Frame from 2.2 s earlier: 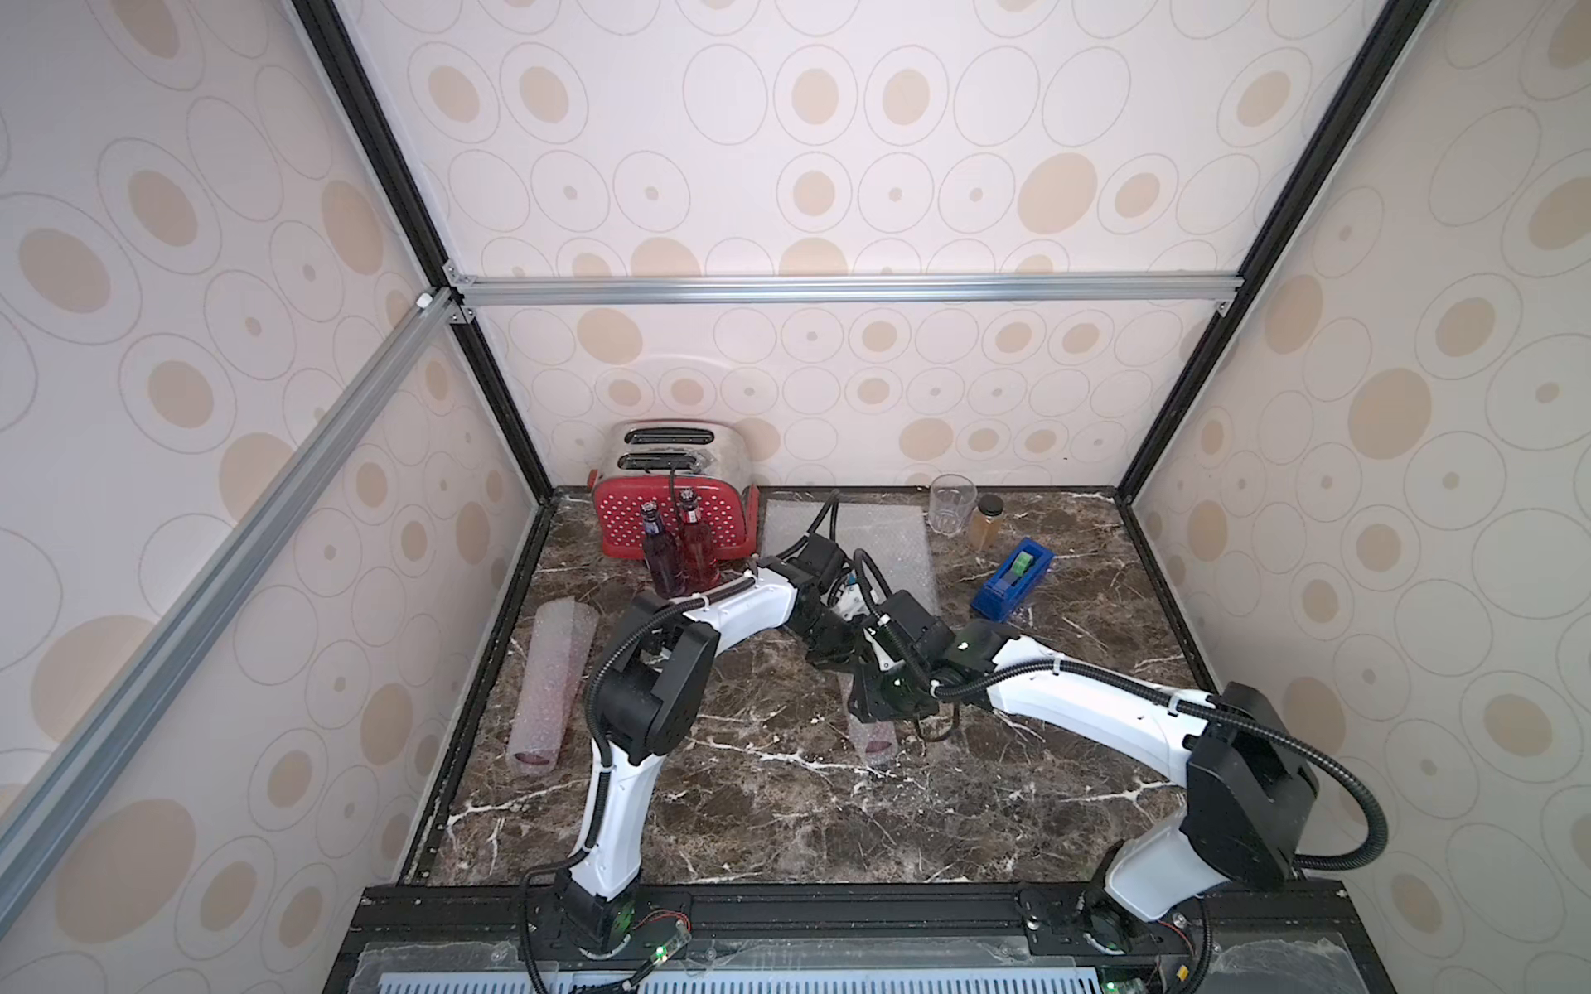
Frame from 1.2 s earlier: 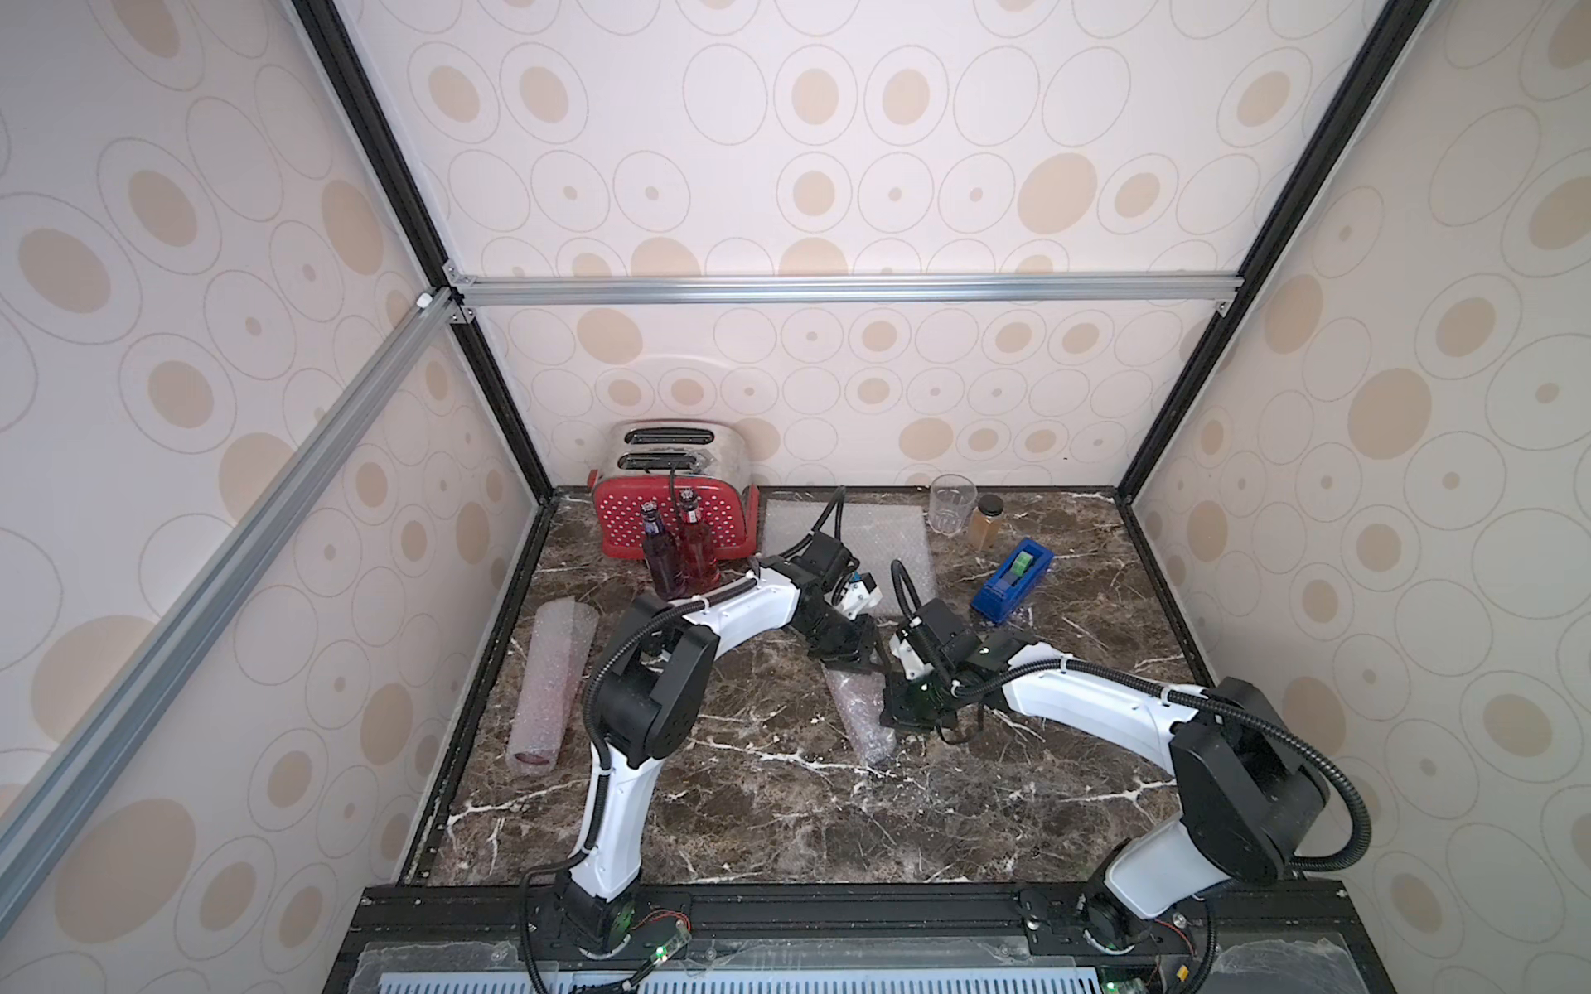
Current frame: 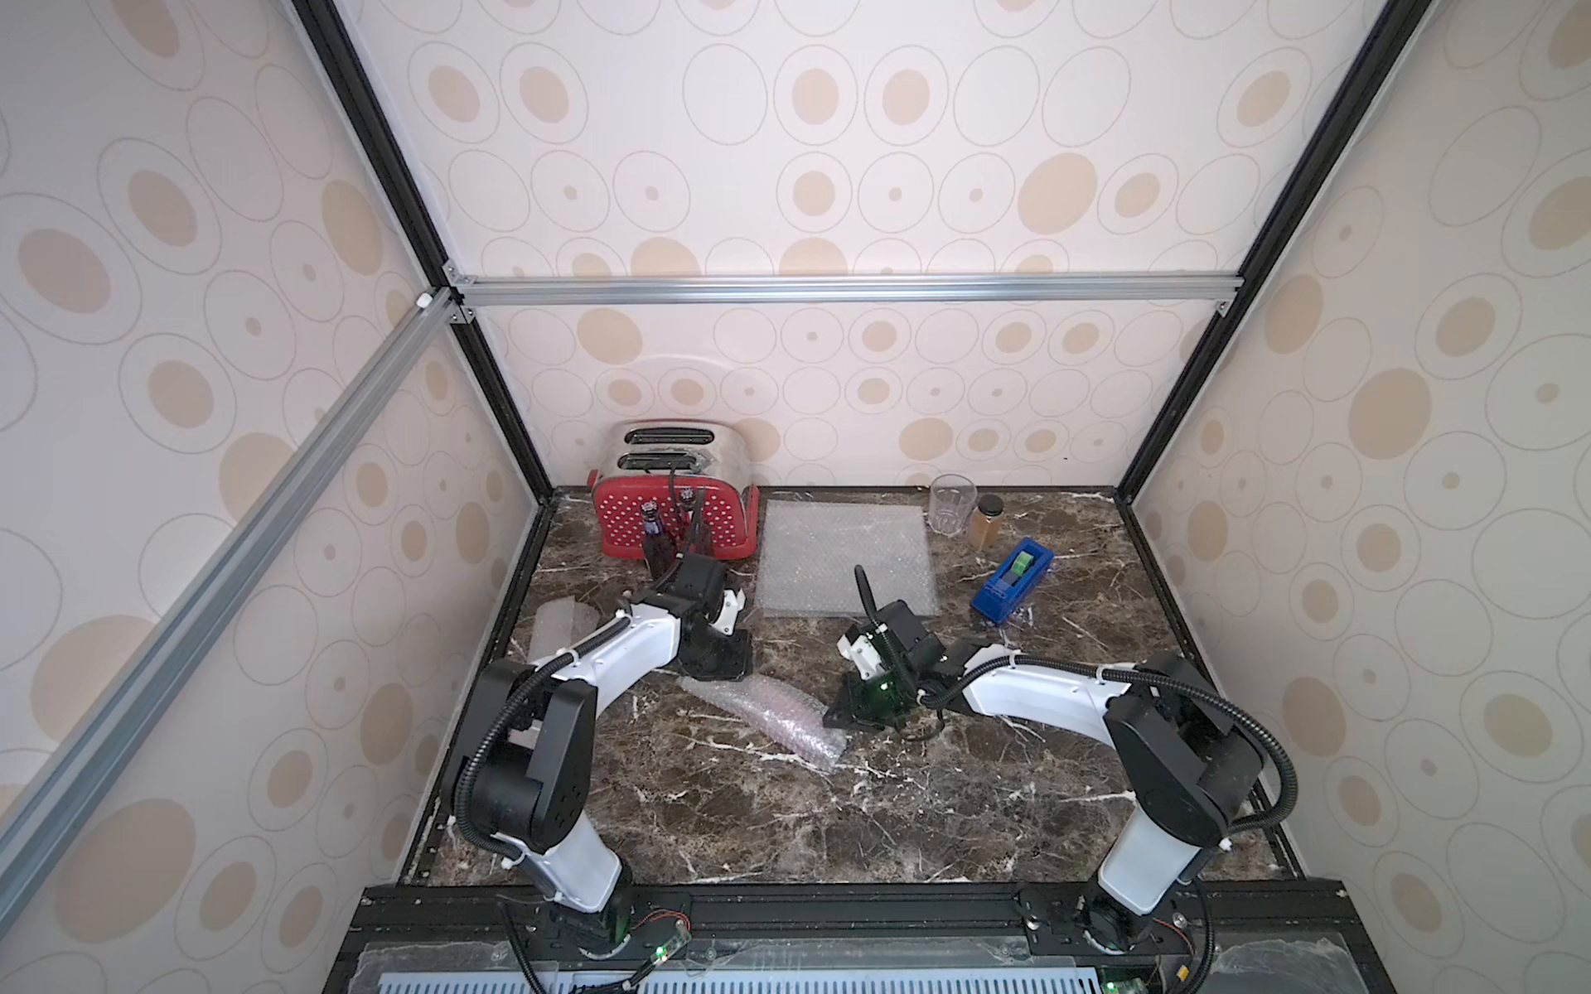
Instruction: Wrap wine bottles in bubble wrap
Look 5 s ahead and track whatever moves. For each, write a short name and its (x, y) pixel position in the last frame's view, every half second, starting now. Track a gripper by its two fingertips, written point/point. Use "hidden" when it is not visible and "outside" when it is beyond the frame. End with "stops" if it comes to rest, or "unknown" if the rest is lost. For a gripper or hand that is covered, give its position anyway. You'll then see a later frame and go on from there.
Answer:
bubble-wrapped wine bottle: (766, 716) (761, 721) (760, 720) (757, 717) (750, 713) (751, 704) (764, 683) (776, 676) stops
robot's left gripper: (738, 670)/(751, 669) (727, 676)/(735, 676) (727, 677)/(735, 677) (726, 677)/(734, 676) (725, 673)/(733, 673) (699, 623)/(740, 619) (703, 667)/(750, 648) (744, 680)/(788, 656) (755, 672)/(786, 659) stops
robot's right gripper: (826, 724)/(830, 724) (818, 727)/(829, 729) (808, 723)/(838, 704) (786, 755)/(807, 718) (787, 745)/(805, 717) (786, 737)/(804, 712) (792, 712)/(815, 698) (791, 710)/(818, 697) (783, 726)/(818, 710) (784, 750)/(815, 737) (814, 686)/(828, 687)

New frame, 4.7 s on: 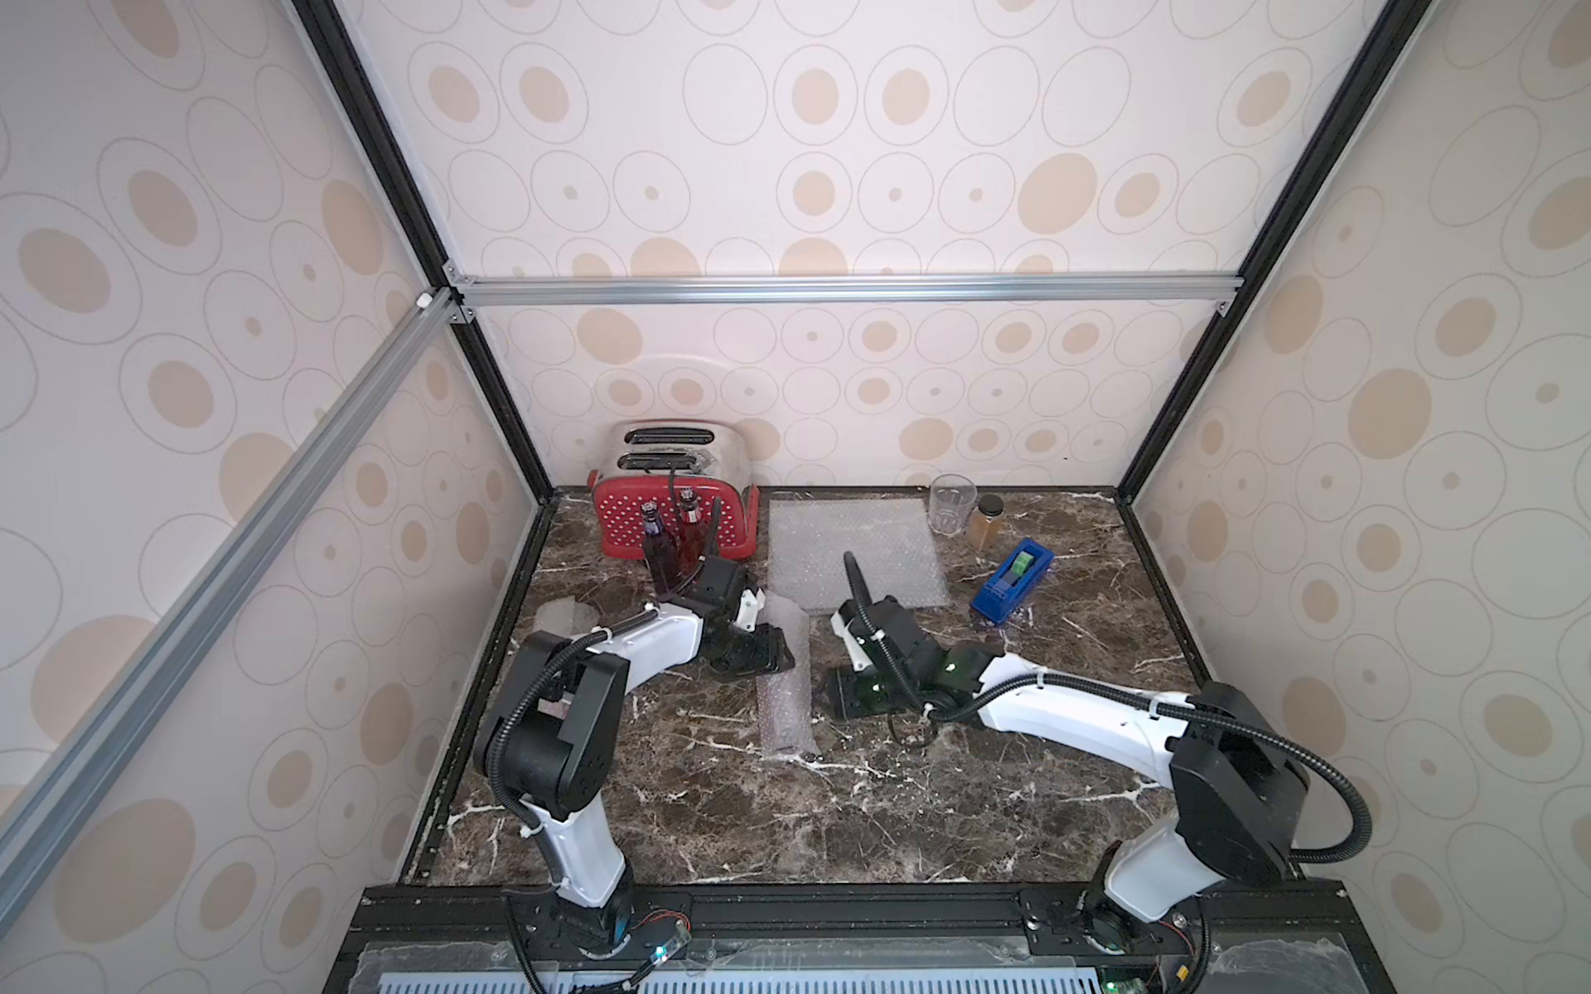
bubble-wrapped wine bottle: (786, 676) (778, 676) (763, 678) (752, 680) stops
robot's left gripper: (760, 670)/(790, 662) (754, 672)/(783, 663) (731, 675)/(772, 661) (728, 685)/(757, 677) (729, 684)/(756, 676) (729, 684)/(756, 676) (729, 683)/(756, 675) (726, 683)/(757, 674) (722, 684)/(760, 673) (723, 682)/(771, 666) (716, 663)/(754, 647)
robot's right gripper: (814, 698)/(838, 694) (803, 710)/(813, 710) (779, 707)/(789, 708) (764, 706)/(774, 706) (764, 712)/(776, 714) (737, 706)/(751, 711) (728, 710)/(740, 716) (735, 714)/(735, 714) (753, 715)/(753, 715) stops

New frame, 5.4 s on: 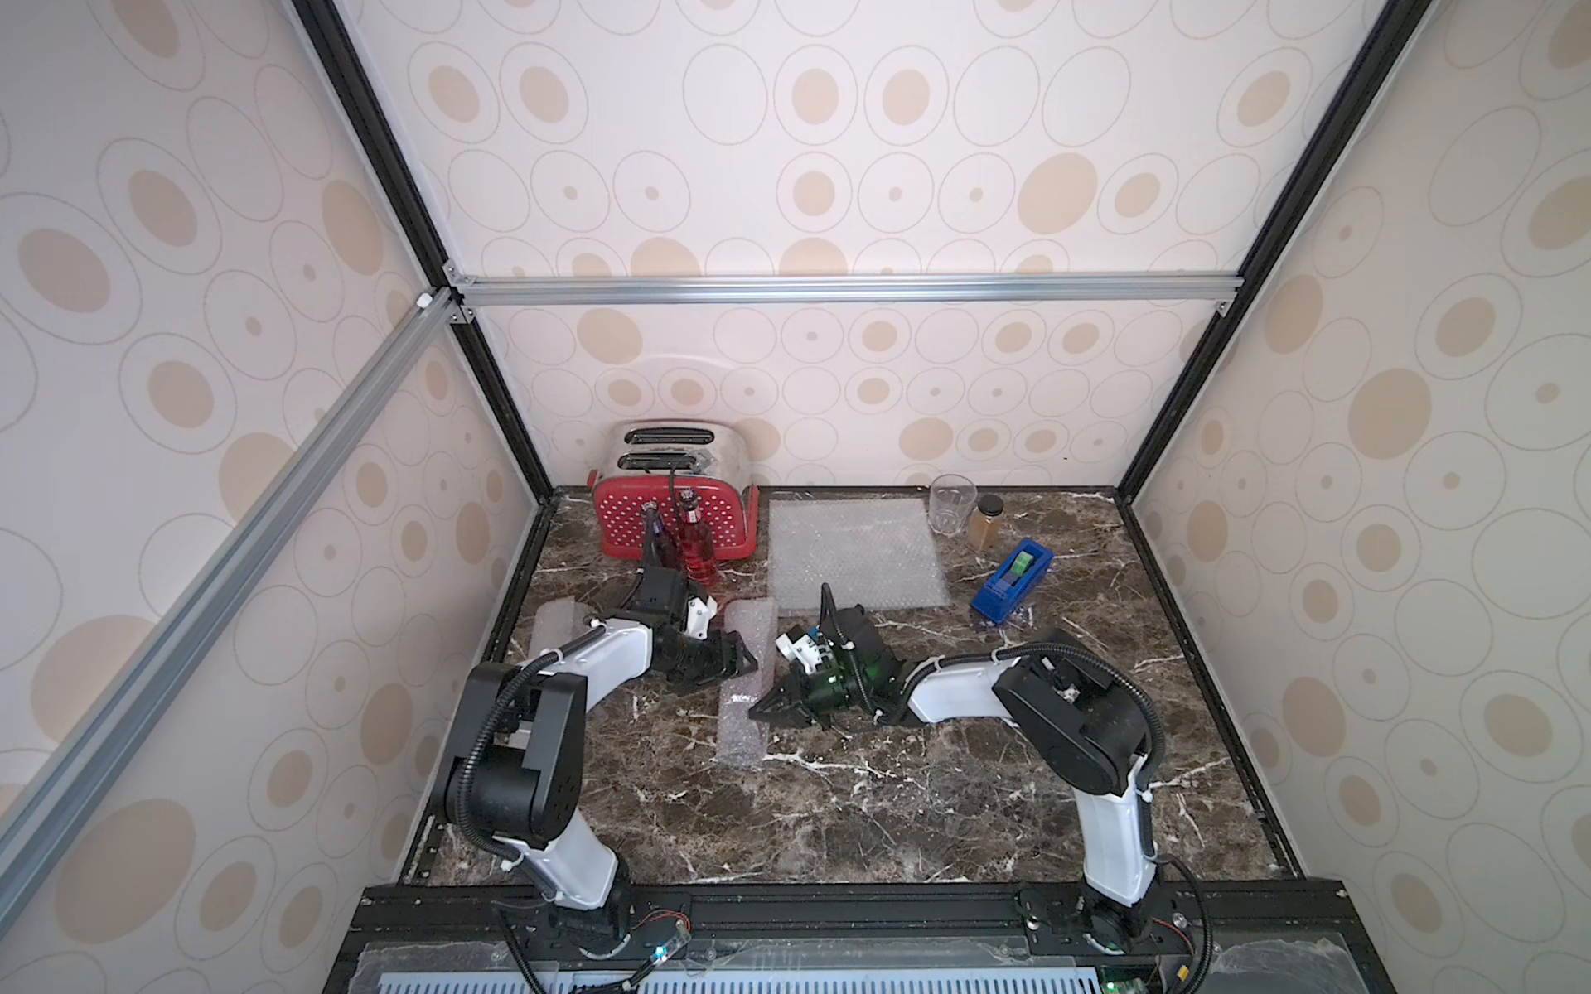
robot's right gripper: (753, 715)/(753, 715) (752, 703)/(764, 712) (919, 608)/(931, 617) (1006, 599)/(1016, 611) (1005, 585)/(1011, 595) (1003, 581)/(1008, 590) (1003, 578)/(1003, 579) (1008, 563)/(1008, 564) (1019, 548)/(1019, 548) (1021, 543)/(1021, 544) (1023, 530)/(1023, 530)

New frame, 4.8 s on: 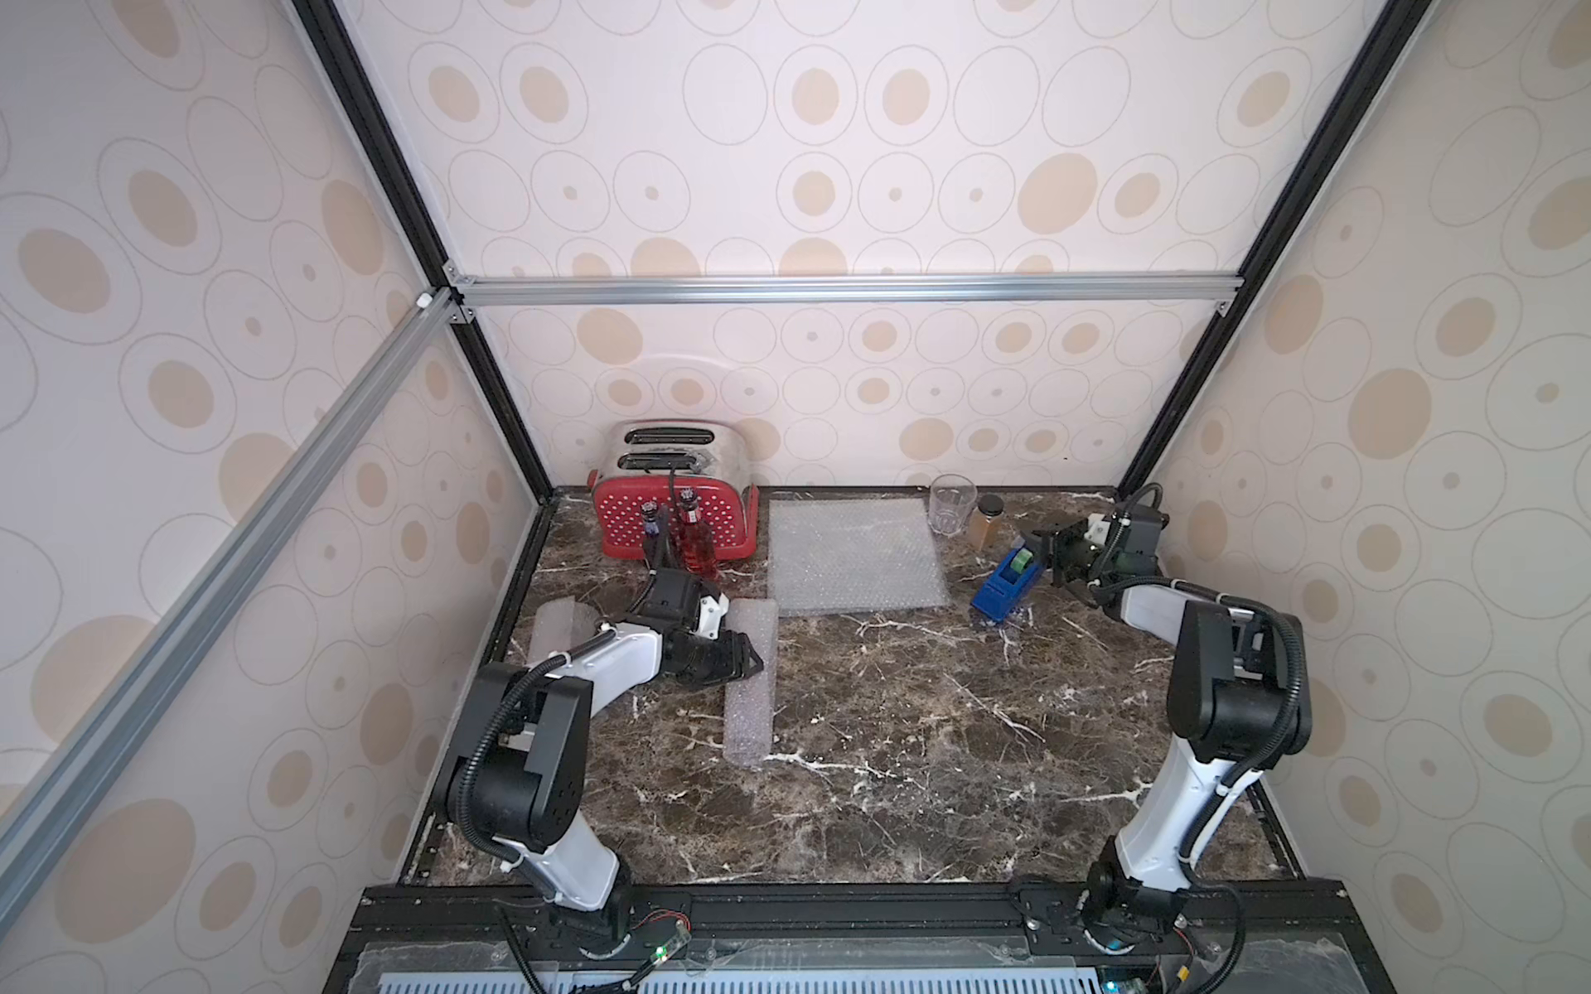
robot's right gripper: (1023, 531)/(1023, 531) (1024, 523)/(1024, 523) (1024, 522)/(1024, 522) (1020, 535)/(1020, 535) (988, 589)/(988, 589) (984, 609)/(984, 609) (974, 614)/(974, 615) (974, 602)/(974, 602) (1000, 558)/(1000, 558) (1020, 551)/(1020, 551) (1024, 546)/(1024, 546)

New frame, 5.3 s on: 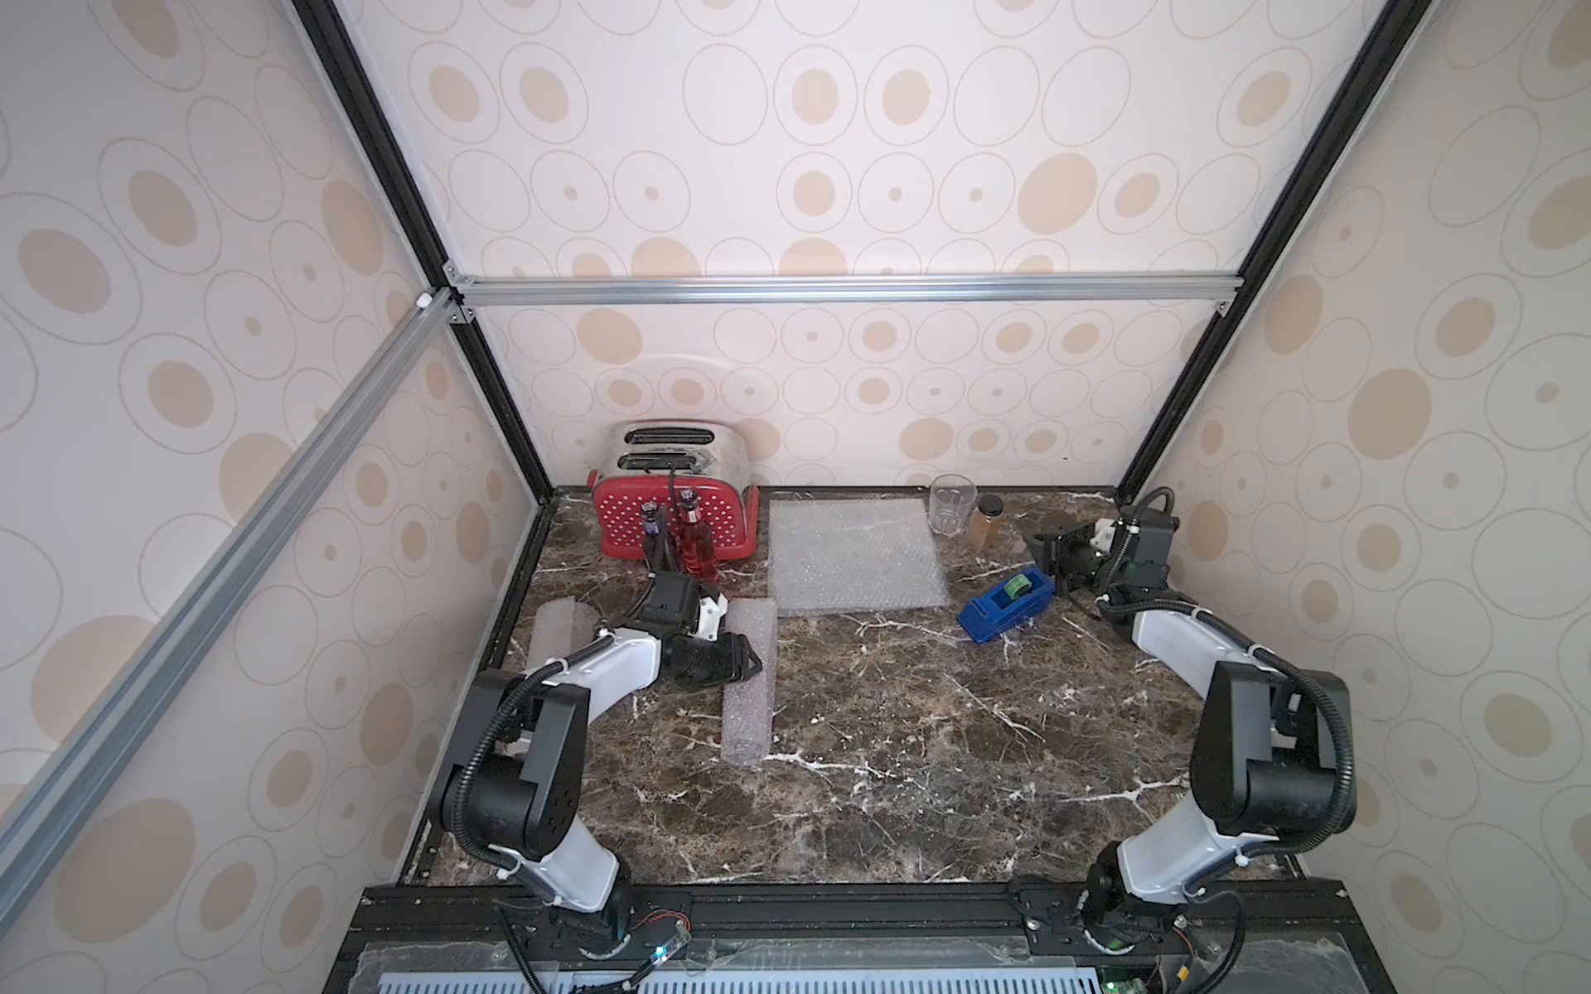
robot's right gripper: (1026, 535)/(1026, 535) (972, 578)/(972, 578) (955, 635)/(955, 635) (953, 641)/(953, 641) (901, 642)/(901, 642) (821, 674)/(821, 674) (772, 713)/(772, 713) (759, 708)/(759, 708) (761, 700)/(767, 703) stops

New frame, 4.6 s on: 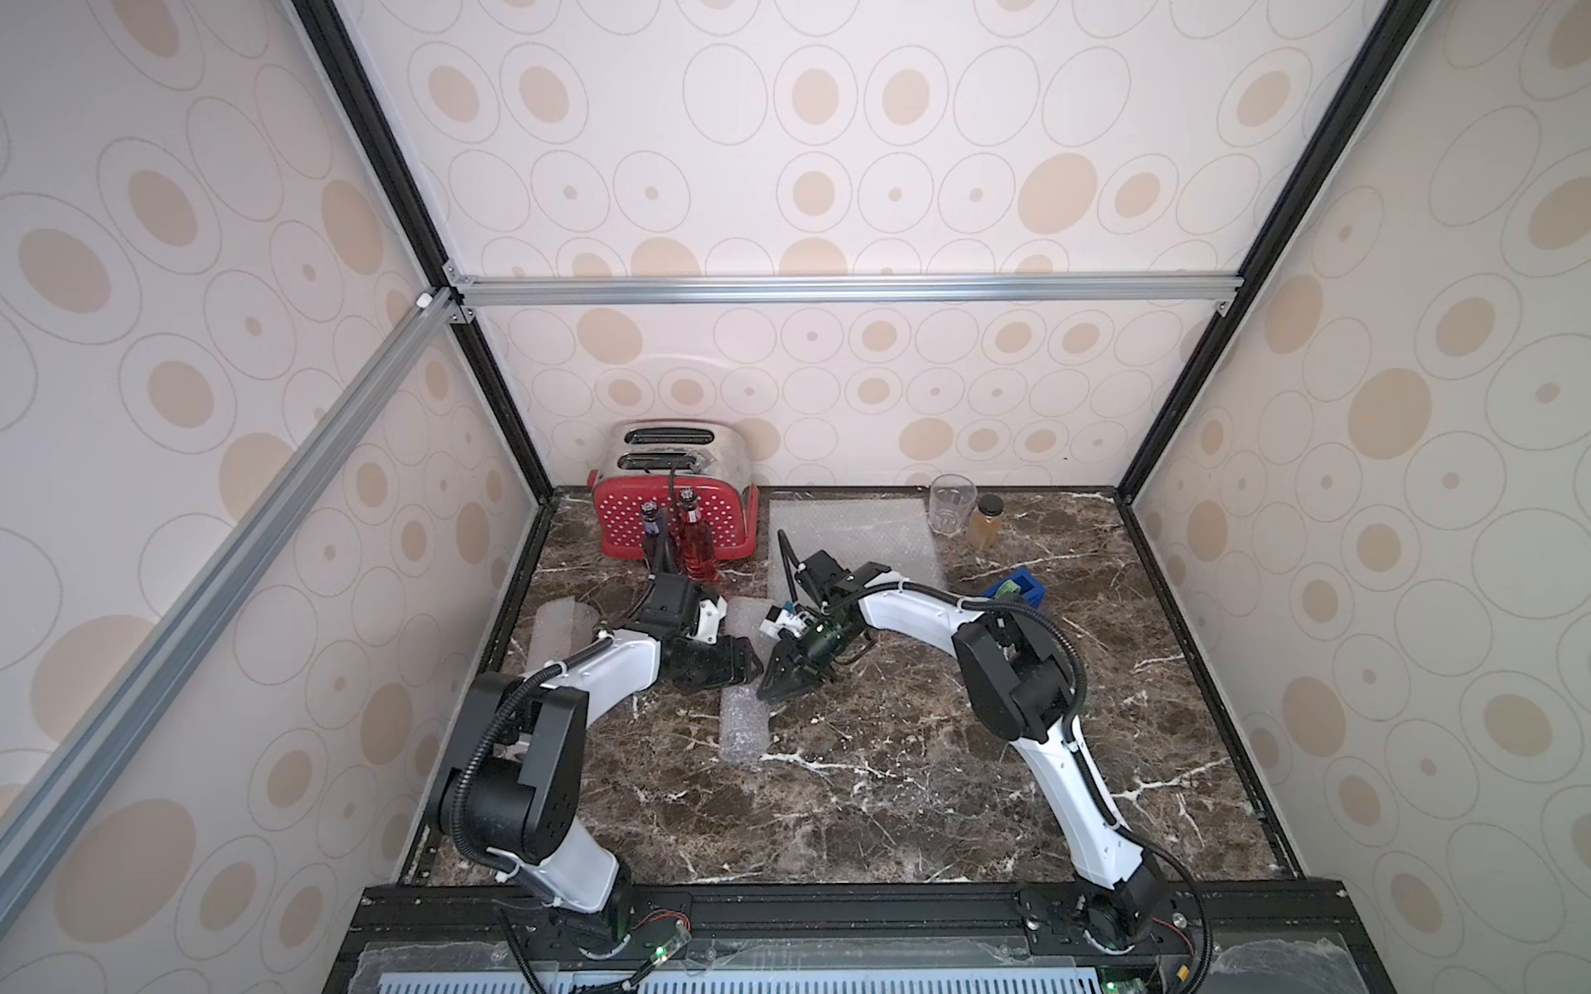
robot's right gripper: (761, 695)/(769, 699) (764, 694)/(771, 699) (763, 693)/(770, 696) (764, 693)/(777, 699) (802, 682)/(812, 684) (776, 684)/(776, 683) (766, 691)/(766, 691) (765, 693)/(765, 693) (824, 682)/(824, 682) (788, 693)/(788, 693) (774, 696)/(774, 696)

